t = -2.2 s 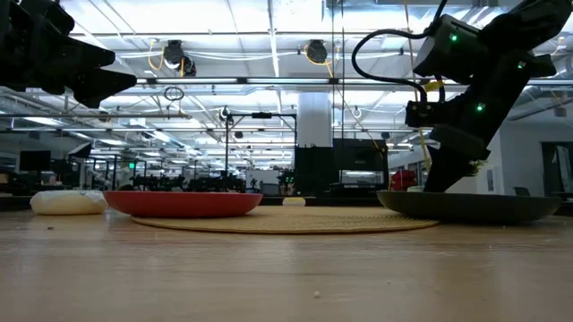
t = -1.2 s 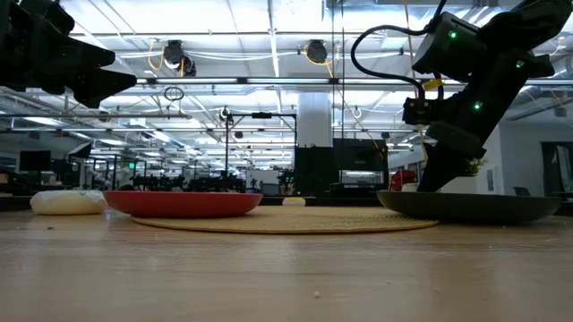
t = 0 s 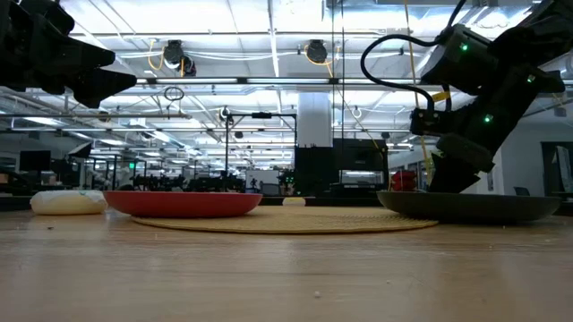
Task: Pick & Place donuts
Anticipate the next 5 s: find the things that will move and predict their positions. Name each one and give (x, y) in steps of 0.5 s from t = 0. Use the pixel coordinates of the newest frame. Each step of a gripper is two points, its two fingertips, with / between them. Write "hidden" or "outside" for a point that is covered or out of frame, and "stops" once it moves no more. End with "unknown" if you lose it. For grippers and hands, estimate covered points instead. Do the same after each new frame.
robot's right gripper: (424, 203)/(429, 202) (421, 197)/(429, 197) (376, 130)/(384, 143) (342, 102)/(346, 116) (328, 126)/(334, 137) (289, 133)/(304, 140) (293, 182)/(308, 184) (302, 188)/(316, 191) (293, 204)/(308, 209) (288, 202)/(303, 207) (286, 200)/(296, 204)

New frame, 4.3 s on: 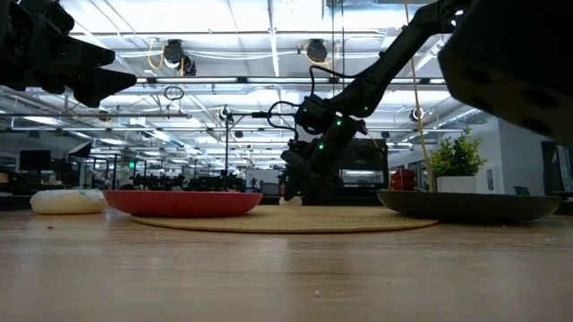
yellow-topped donut: (290, 201) (287, 200) (284, 199) (283, 186) (283, 172) (293, 158) (344, 140) (404, 116) (439, 116) (452, 116) (455, 101)
robot's right gripper: (287, 202)/(303, 207) (287, 201)/(300, 205) (286, 200)/(294, 203) (284, 197)/(288, 198) (281, 178)/(283, 180) (292, 153)/(293, 156) (341, 134)/(340, 139) (411, 98)/(408, 105) (444, 104)/(439, 110) (459, 116)/(453, 122) (458, 93)/(452, 100)

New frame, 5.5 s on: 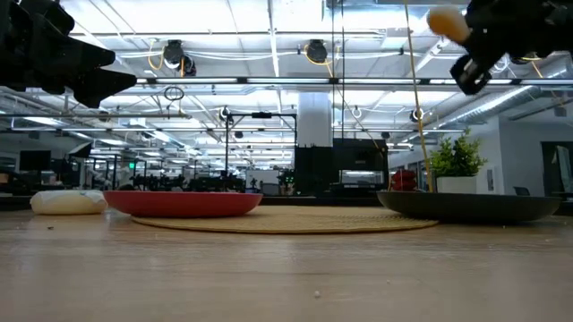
yellow-topped donut: (449, 25) (475, 116) (498, 170) (502, 189) hidden hidden hidden hidden hidden hidden hidden
robot's left gripper: (139, 79)/(117, 58) (139, 79)/(117, 58) (139, 79)/(117, 58) (139, 79)/(117, 58) (139, 79)/(117, 58) (139, 79)/(117, 58) (139, 79)/(117, 58) (139, 79)/(117, 58) (139, 79)/(117, 58) (139, 79)/(117, 58) (139, 58)/(117, 24)
robot's right gripper: (450, 16)/(444, 26) (476, 102)/(474, 106) (501, 151)/(499, 154) (508, 180)/(506, 183) (511, 177)/(503, 187) (501, 169)/(492, 184) (454, 139)/(447, 151) (446, 44)/(429, 58) (456, 70)/(441, 81) (469, 69)/(455, 79) (463, 61)/(450, 73)

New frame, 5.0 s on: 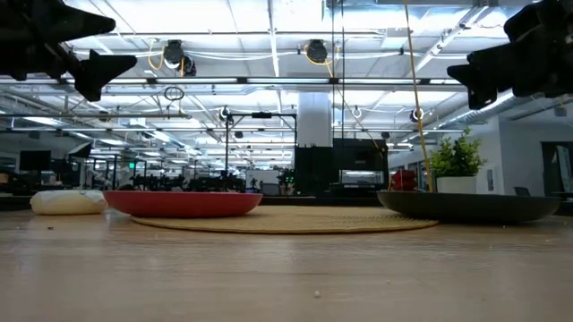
robot's left gripper: (139, 58)/(117, 24) (132, 95)/(109, 49) (114, 48)/outside (70, 82)/outside outside outside outside outside outside outside outside

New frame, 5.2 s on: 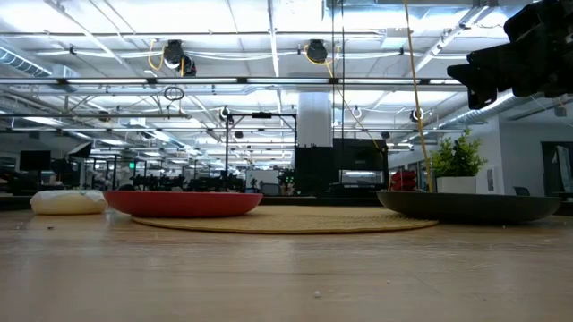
orange donut with white band: hidden hidden hidden hidden (55, 198) (247, 113) (332, 80) (352, 87) (354, 93) stops
robot's left gripper: outside outside outside outside (29, 226)/outside (236, 134)/(234, 131) (327, 93)/(336, 87) (342, 102)/(352, 97) (343, 108)/(352, 103) stops
robot's right gripper: (463, 62)/(450, 74) (463, 62)/(450, 74) (463, 62)/(450, 74) (463, 62)/(450, 74) (463, 62)/(450, 74) (463, 64)/(449, 72) (463, 61)/(449, 71) (463, 60)/(450, 76) (436, 91)/(428, 102) (399, 91)/(385, 108) (354, 84)/(343, 103)

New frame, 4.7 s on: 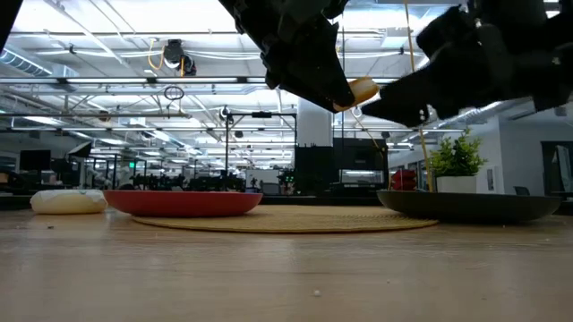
orange donut with white band: (355, 94) (350, 98) (344, 104) (342, 107) (342, 107) (343, 107) (355, 114) (382, 131) (413, 153) (416, 164) (420, 173)
robot's left gripper: (343, 109)/(352, 105) (341, 111)/(350, 107) (324, 125)/(331, 122) (330, 120)/(338, 117) (330, 120)/(338, 116) (332, 119)/(340, 115) (336, 112)/(350, 107) (330, 87)/(351, 71) (323, 35)/(336, 6) (319, 41)/(335, 14) (318, 42)/(334, 16)
robot's right gripper: (375, 88)/(363, 106) (349, 87)/(338, 106) (349, 88)/(338, 106) (349, 91)/(339, 108) (347, 96)/(341, 106) (347, 97)/(341, 105) (346, 98)/(341, 105) (353, 99)/(347, 107) (412, 139)/(405, 146) (427, 162)/(422, 167) (430, 168)/(425, 174)

